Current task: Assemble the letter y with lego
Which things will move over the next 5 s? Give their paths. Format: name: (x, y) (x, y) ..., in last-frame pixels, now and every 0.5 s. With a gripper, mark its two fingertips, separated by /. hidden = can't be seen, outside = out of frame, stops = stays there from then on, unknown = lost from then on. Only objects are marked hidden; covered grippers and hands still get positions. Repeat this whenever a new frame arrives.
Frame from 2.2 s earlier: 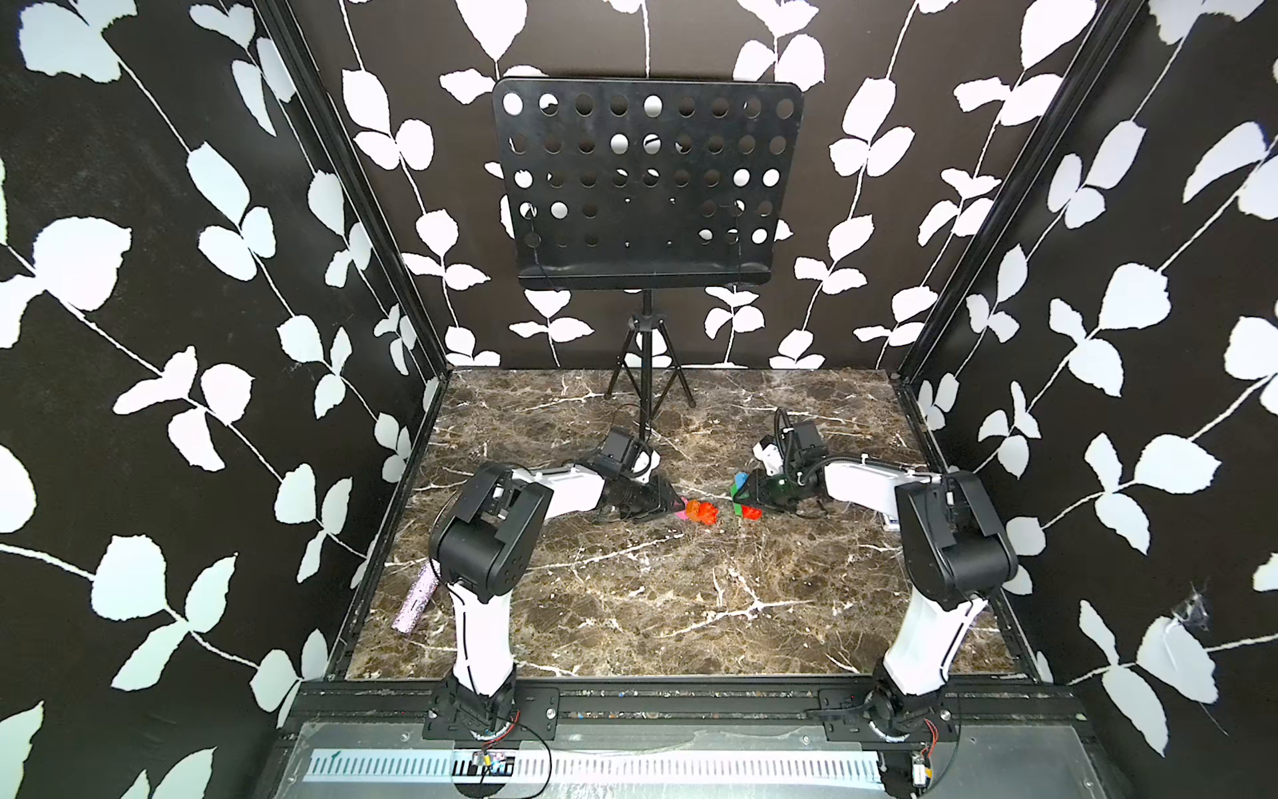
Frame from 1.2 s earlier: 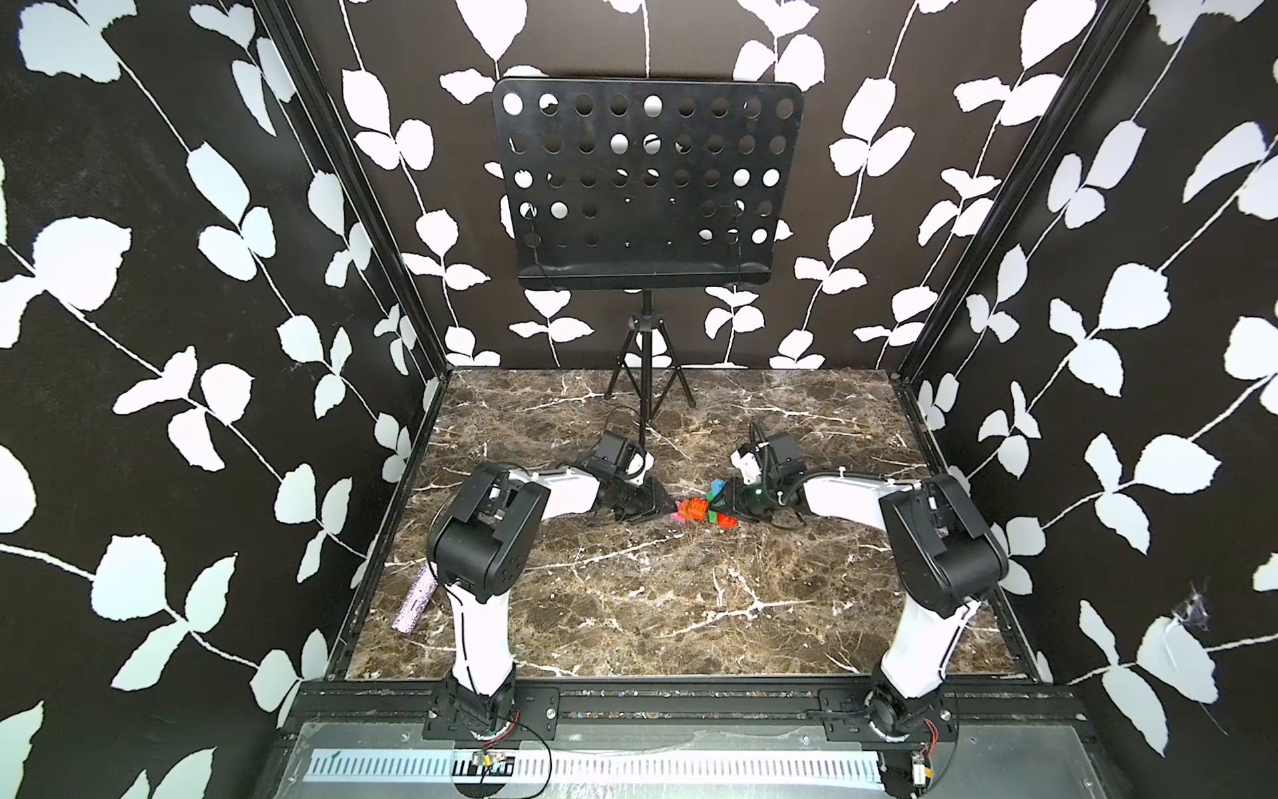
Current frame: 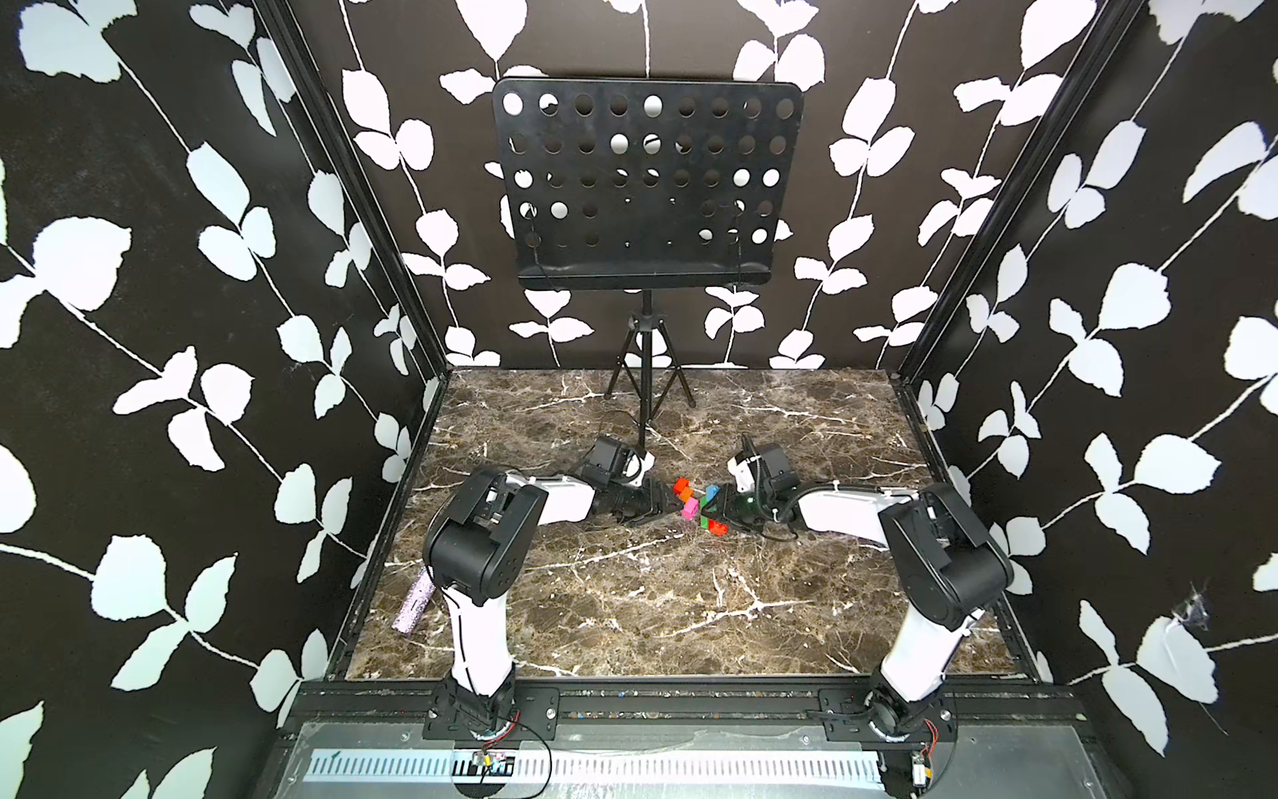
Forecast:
blue, green and red lego piece: (711, 513) (731, 516) (765, 523) (771, 527) stops
robot's left gripper: (663, 513)/(681, 506) (662, 500)/(683, 494) (655, 501)/(678, 499) (627, 475)/(651, 472) (607, 473)/(631, 469) (607, 475)/(631, 471) (613, 482)/(635, 477) (633, 495)/(653, 487) stops
robot's right gripper: (704, 513)/(713, 518) (715, 513)/(726, 517) (759, 533)/(782, 532) (712, 484)/(736, 479) (672, 482)/(697, 481) (664, 482)/(684, 483) (667, 482)/(680, 485) (680, 477)/(701, 483) (681, 505)/(702, 510) (686, 512)/(699, 516) (689, 512)/(697, 515)

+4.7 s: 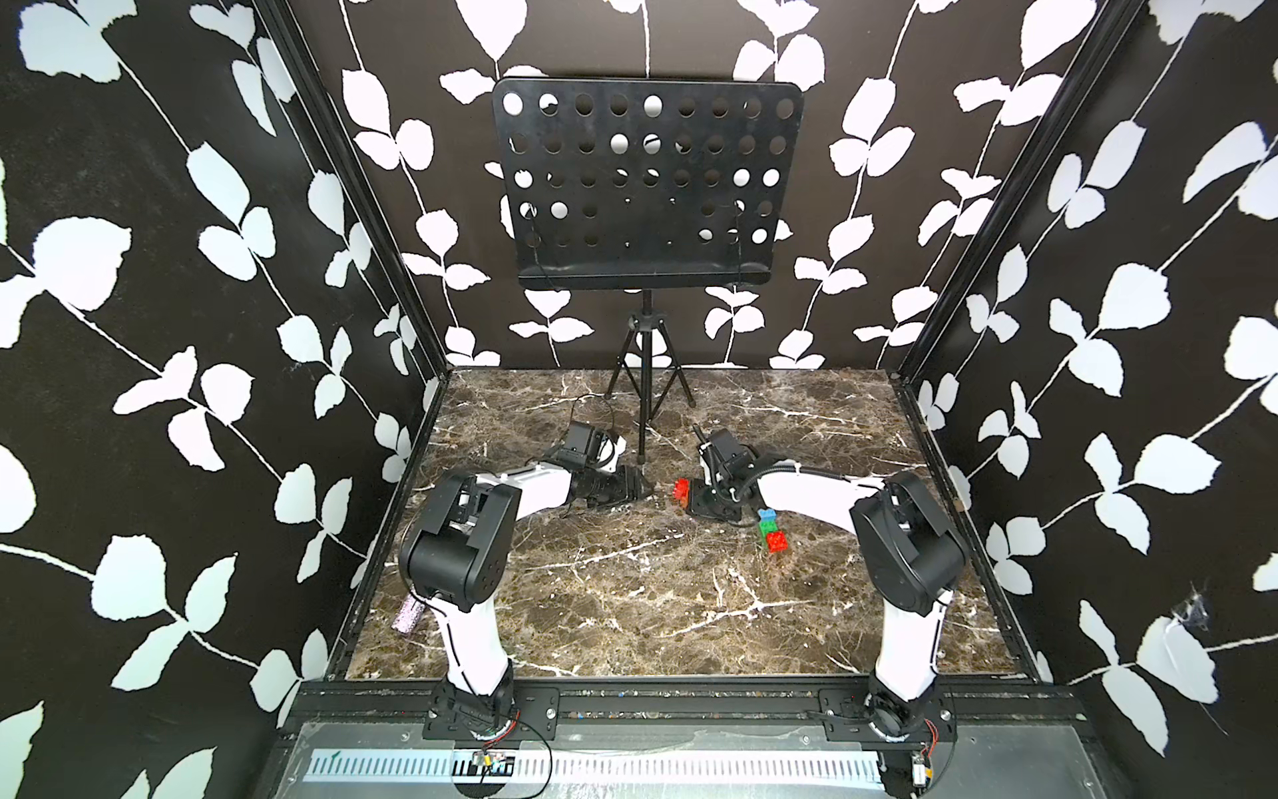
pink, orange and red lego piece: (687, 497) (689, 493) (681, 479) (677, 479) (675, 479) (672, 481) (673, 494) (696, 520) (699, 531) (702, 542) (703, 547)
robot's left gripper: (632, 497)/(654, 491) (647, 488)/(669, 480) (664, 488)/(684, 483) (665, 485)/(679, 482) (669, 482)/(679, 480) (668, 483)/(677, 481) (667, 491)/(675, 495) (695, 521)/(700, 531) (694, 530)/(699, 542) (701, 538)/(704, 551) (702, 539)/(704, 553)
robot's right gripper: (688, 511)/(697, 513) (686, 509)/(692, 512) (673, 494)/(679, 498) (668, 495)/(674, 499) (667, 494)/(673, 498) (665, 496)/(678, 505) (723, 481)/(742, 489) (764, 512)/(788, 514) (761, 529)/(784, 528) (758, 532)/(777, 532) (760, 532)/(773, 531)

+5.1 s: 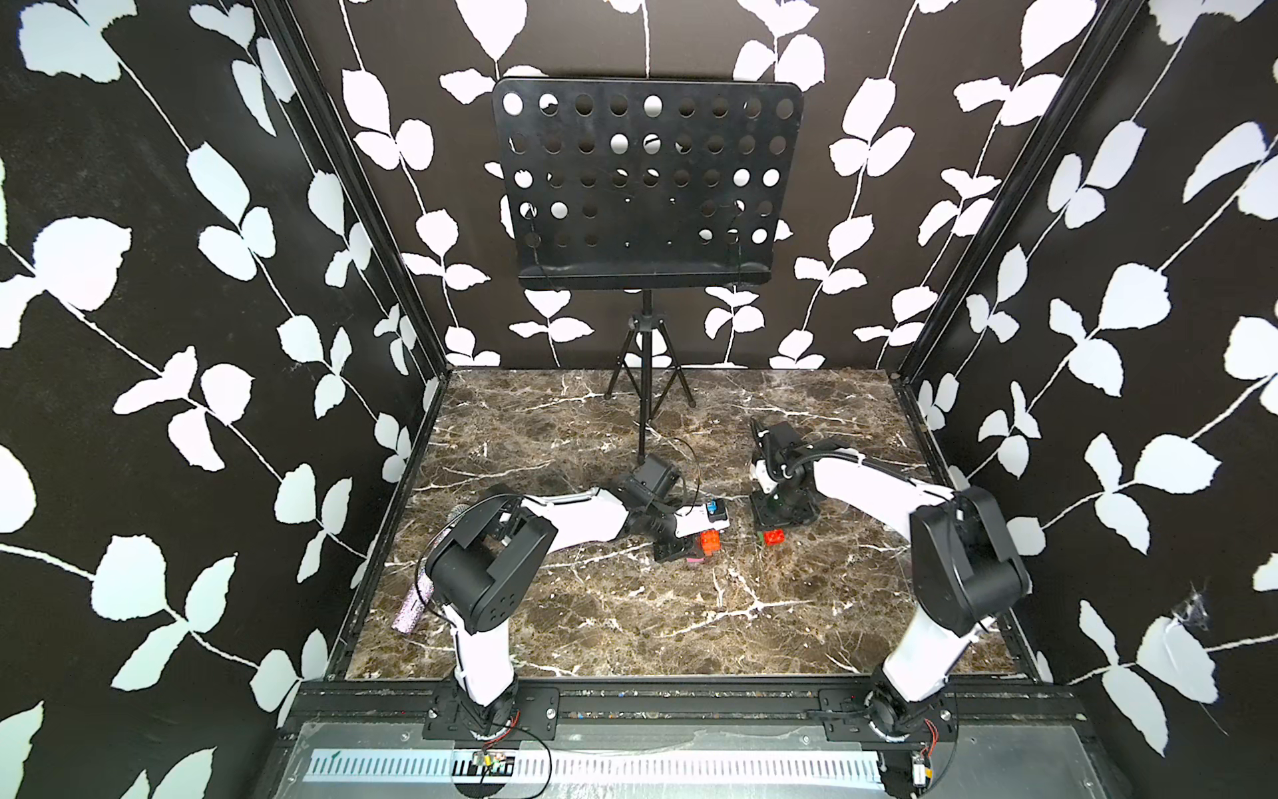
blue, green and red lego piece: (767, 521) (737, 537) (727, 539) (725, 539) (723, 539) (723, 539) (723, 539) (723, 539) (723, 539) (725, 535) (734, 518)
robot's left gripper: (702, 540)/(704, 554) (704, 541)/(706, 555) (700, 543)/(703, 565) (697, 536)/(704, 566) (667, 512)/(686, 521) (668, 557)/(689, 547) stops
robot's right gripper: (757, 526)/(770, 525) (727, 543)/(739, 544) (717, 543)/(728, 545) (715, 543)/(726, 545) (713, 544)/(724, 546) (713, 544)/(725, 546) (714, 545)/(725, 547) (713, 545)/(725, 547) (712, 546)/(724, 548) (713, 546)/(724, 548) (727, 522)/(739, 521)

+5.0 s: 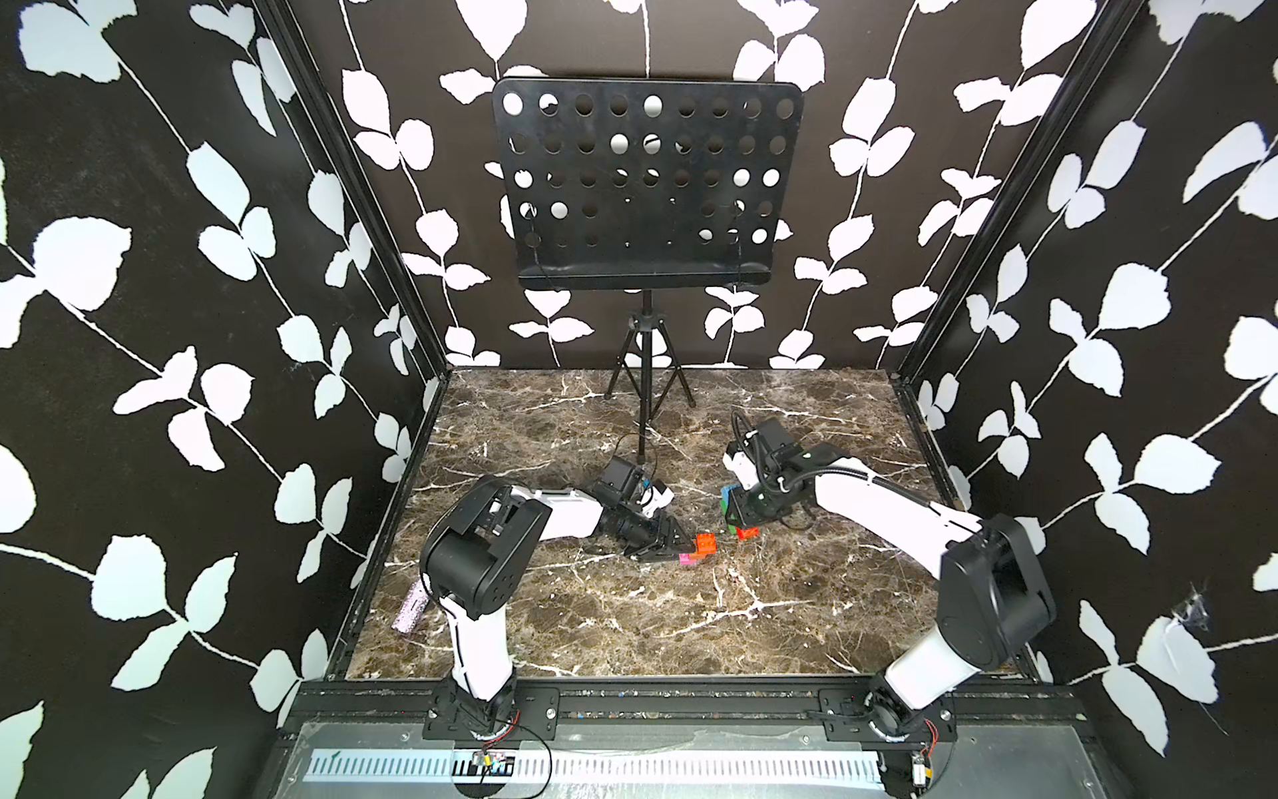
pink, orange and red lego piece: (699, 549) (699, 549) (699, 549) (699, 549) (699, 549) (699, 549) (699, 549) (695, 543) (686, 531) (678, 514) (665, 500)
blue, green and red lego piece: (735, 517) (719, 507) (709, 530) (707, 538) (705, 539) (705, 539) (705, 539) (704, 536) (701, 526) (699, 516) (680, 508)
robot's left gripper: (677, 558)/(692, 552) (676, 556)/(691, 551) (676, 556)/(690, 550) (676, 555)/(690, 550) (676, 556)/(690, 550) (676, 555)/(690, 550) (676, 556)/(691, 550) (666, 546)/(687, 538) (638, 509)/(660, 501) (648, 465)/(658, 494) (667, 478)/(667, 520)
robot's right gripper: (727, 520)/(739, 517) (717, 517)/(722, 504) (711, 537)/(711, 523) (712, 546)/(711, 533) (711, 549)/(710, 535) (711, 550)/(710, 536) (711, 550)/(710, 536) (710, 548)/(709, 534) (704, 535)/(707, 523) (691, 522)/(699, 520) (673, 506)/(680, 508)

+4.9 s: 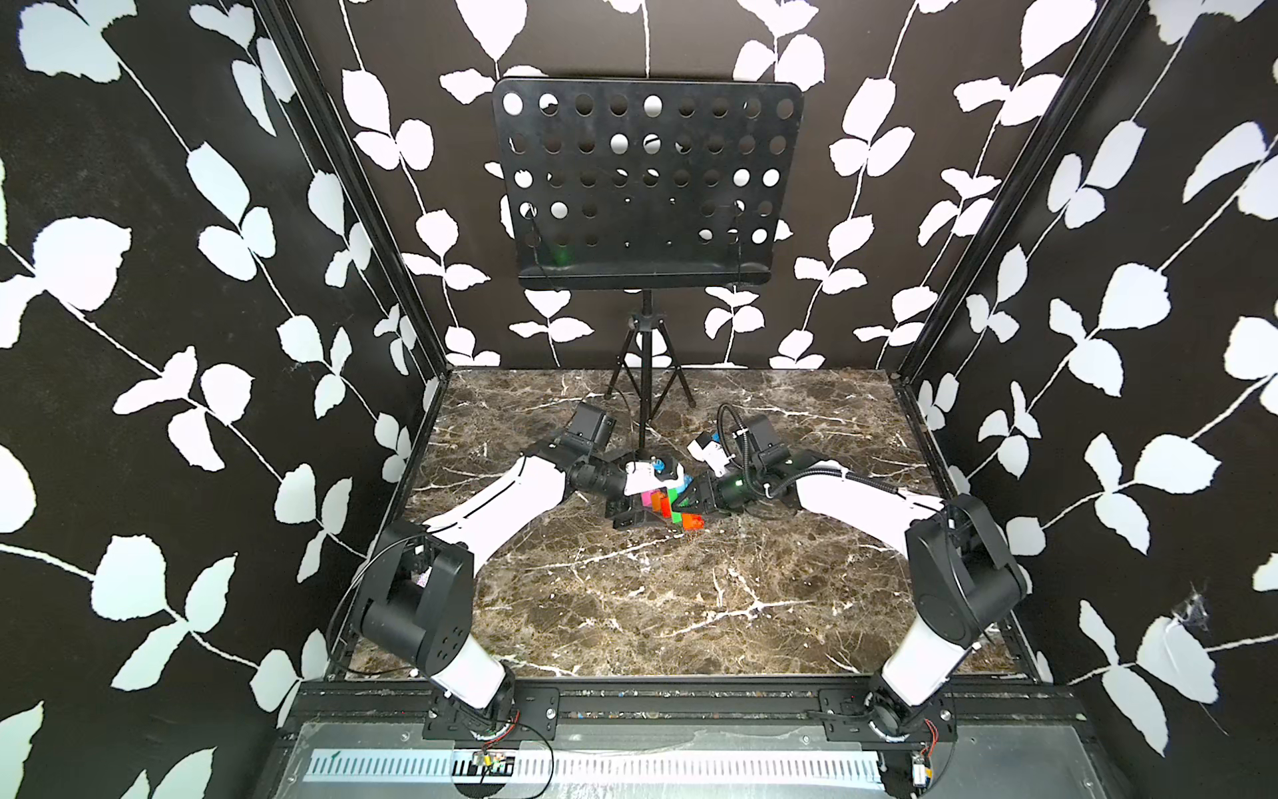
pink, orange and red lego piece: (665, 501) (663, 495) (663, 492) (661, 491) (661, 507) (661, 522) stops
robot's left gripper: (666, 479)/(665, 521) (670, 475)/(672, 513) (671, 473)/(674, 506) (671, 475)/(675, 505) (669, 490)/(683, 514) (667, 509)/(694, 517) (655, 510)/(698, 519) (562, 451)/(605, 460) (553, 478)/(590, 499) (503, 477)/(548, 482) (493, 474)/(539, 474)
robot's right gripper: (674, 508)/(682, 510) (670, 501)/(678, 504) (669, 493)/(676, 497) (670, 491)/(681, 497) (745, 457)/(762, 465) (758, 471)/(777, 480) (768, 470)/(801, 484) (827, 481)/(875, 488) (825, 495)/(872, 494) (817, 483)/(862, 481) (817, 482)/(862, 480)

